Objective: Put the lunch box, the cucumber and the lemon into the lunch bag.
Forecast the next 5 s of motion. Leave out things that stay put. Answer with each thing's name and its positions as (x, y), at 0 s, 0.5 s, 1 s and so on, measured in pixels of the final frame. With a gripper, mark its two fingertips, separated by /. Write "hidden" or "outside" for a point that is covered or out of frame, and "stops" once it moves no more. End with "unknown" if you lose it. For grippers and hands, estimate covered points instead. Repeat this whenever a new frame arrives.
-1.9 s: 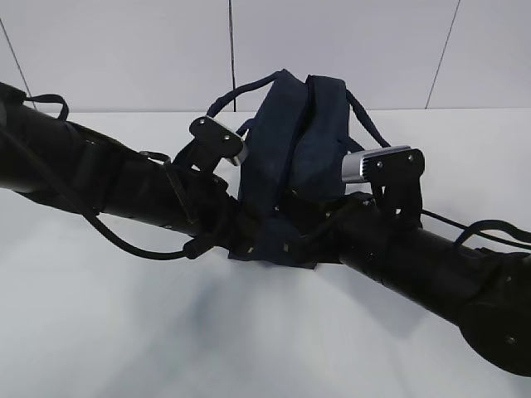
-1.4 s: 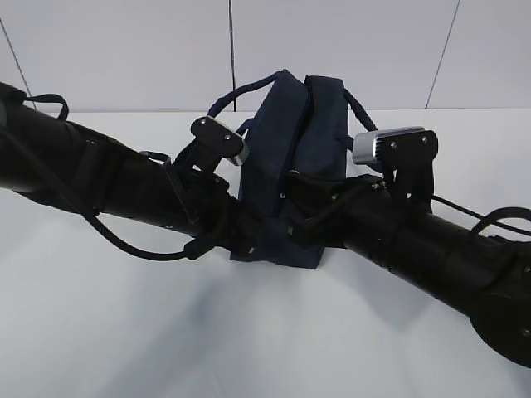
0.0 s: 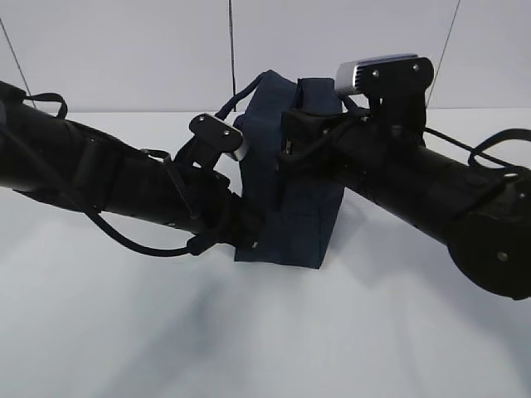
navy fabric lunch bag: (290, 171) (292, 170) (294, 170) (294, 170) (295, 170) (296, 169) (297, 170) (300, 177) (302, 187) stops
robot's left gripper: (265, 225)/(266, 225) (265, 224)/(266, 225) (265, 224)/(266, 224) (265, 224)/(266, 224) (266, 224)/(267, 225) (266, 225)/(267, 225) (268, 226)/(269, 226) (272, 239)/(273, 240) (271, 246)/(277, 250) (239, 226)/(261, 235) (195, 169)/(219, 163)
robot's right gripper: (287, 120)/(287, 120) (302, 107)/(302, 107) (309, 80)/(309, 80) (303, 67)/(304, 67) (300, 61)/(301, 61) (304, 57)/(305, 57) (306, 59)/(307, 60) (307, 88)/(307, 88) (307, 84)/(307, 84) (306, 75)/(306, 75) (307, 77)/(307, 77)

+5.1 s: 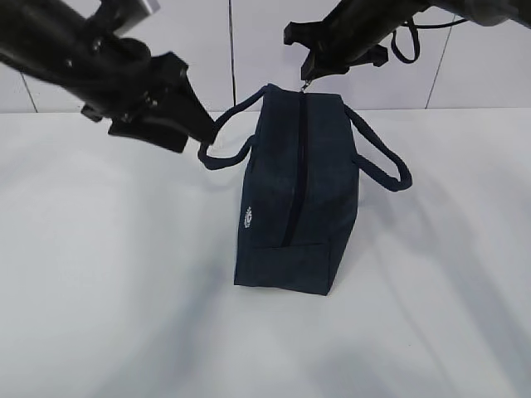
navy fabric lunch bag: (300, 189) (300, 189) (300, 189) (300, 189) (298, 191) (296, 194) (299, 200) (302, 204) (300, 207) (296, 207) (295, 206)
robot's left gripper: (189, 142)/(214, 134) (213, 121)/(237, 112) (239, 139)/(262, 127) (263, 138)/(284, 123) (278, 145)/(278, 145) (272, 150)/(272, 150) (288, 164)/(288, 164) (284, 153)/(284, 153) (284, 152)/(284, 152) (276, 156)/(285, 153) (266, 133)/(292, 124)
robot's right gripper: (306, 76)/(306, 77) (306, 79)/(306, 79) (305, 79)/(306, 79) (306, 79)/(307, 79) (304, 74)/(304, 74) (298, 103)/(299, 103) (307, 98)/(308, 98) (311, 116)/(311, 116) (325, 120)/(326, 120) (323, 116)/(323, 116) (320, 105)/(321, 106)

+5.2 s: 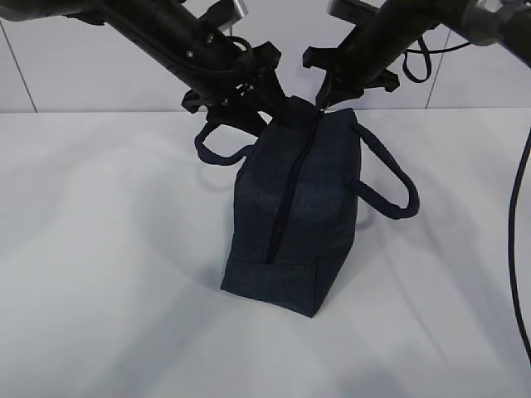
robot's left gripper: (271, 133)/(295, 123) (287, 131)/(287, 131) (285, 137)/(285, 137) (283, 139)/(283, 139) (269, 148)/(286, 144) (234, 124)/(256, 121) (182, 92)/(207, 93) (140, 40)/(169, 41) (97, 37)/(124, 40) (4, 37)/(33, 40) outside
robot's right gripper: (321, 106)/(321, 106) (322, 106)/(322, 106) (323, 136)/(323, 136) (324, 138)/(324, 138) (326, 115)/(349, 118) (336, 63)/(363, 65) (351, 15)/(381, 16) outside outside outside outside

